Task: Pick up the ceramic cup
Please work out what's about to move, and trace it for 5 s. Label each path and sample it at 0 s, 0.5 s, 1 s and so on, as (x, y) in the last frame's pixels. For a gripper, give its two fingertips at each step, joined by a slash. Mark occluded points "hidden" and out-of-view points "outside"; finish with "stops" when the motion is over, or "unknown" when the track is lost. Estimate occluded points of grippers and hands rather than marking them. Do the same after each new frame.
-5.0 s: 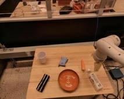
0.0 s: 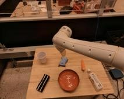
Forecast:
robot gripper: (63, 57)/(64, 55) (61, 57)/(62, 56) (59, 58)/(60, 56) (57, 58)/(57, 56) (55, 59)/(55, 57) (53, 59)/(53, 57) (51, 60)/(50, 58) (49, 60)/(48, 58) (47, 61)/(46, 58) (45, 61)/(44, 59) (43, 62)/(41, 59)

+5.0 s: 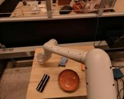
white cup: (40, 59) (40, 58) (40, 58) (41, 57) (41, 57) (41, 56) (41, 56) (41, 55) (41, 55) stops
robot gripper: (43, 62)/(41, 59) (43, 61)/(42, 59) (44, 60)/(42, 58) (44, 60)/(42, 57) (44, 59)/(42, 57) (45, 59)/(43, 56) (45, 58)/(43, 56) (45, 57)/(43, 55) (45, 57)/(44, 54) (46, 56)/(44, 54) (46, 56)/(44, 53)

